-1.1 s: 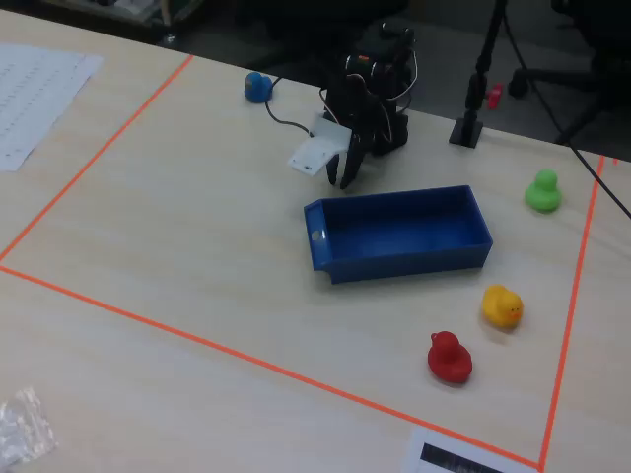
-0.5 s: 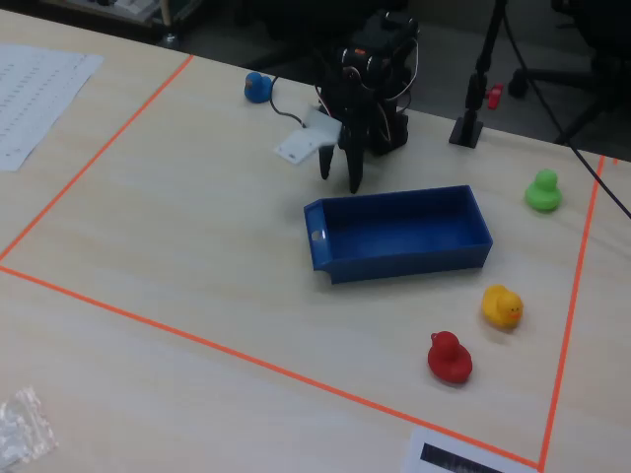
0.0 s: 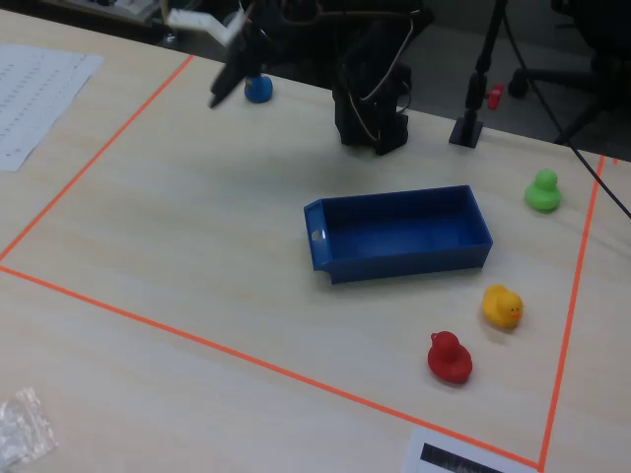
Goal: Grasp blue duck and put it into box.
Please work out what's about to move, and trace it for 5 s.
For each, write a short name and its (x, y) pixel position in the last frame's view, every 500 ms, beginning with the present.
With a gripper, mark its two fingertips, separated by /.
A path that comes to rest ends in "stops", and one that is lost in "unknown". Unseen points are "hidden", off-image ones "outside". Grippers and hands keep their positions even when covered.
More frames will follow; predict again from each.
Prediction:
blue duck: (258, 88) (258, 88) (258, 88) (258, 88) (258, 88) (257, 87) (240, 81) (298, 135) (377, 198) (397, 216) (413, 230)
black robot gripper: (213, 92)/(211, 107) outside outside (257, 73)/(232, 89) (261, 88)/(236, 105) (260, 90)/(251, 100) (239, 83)/(232, 93) (293, 140)/(295, 147) (351, 193)/(359, 197) (322, 178)/(328, 181) (300, 167)/(304, 169)

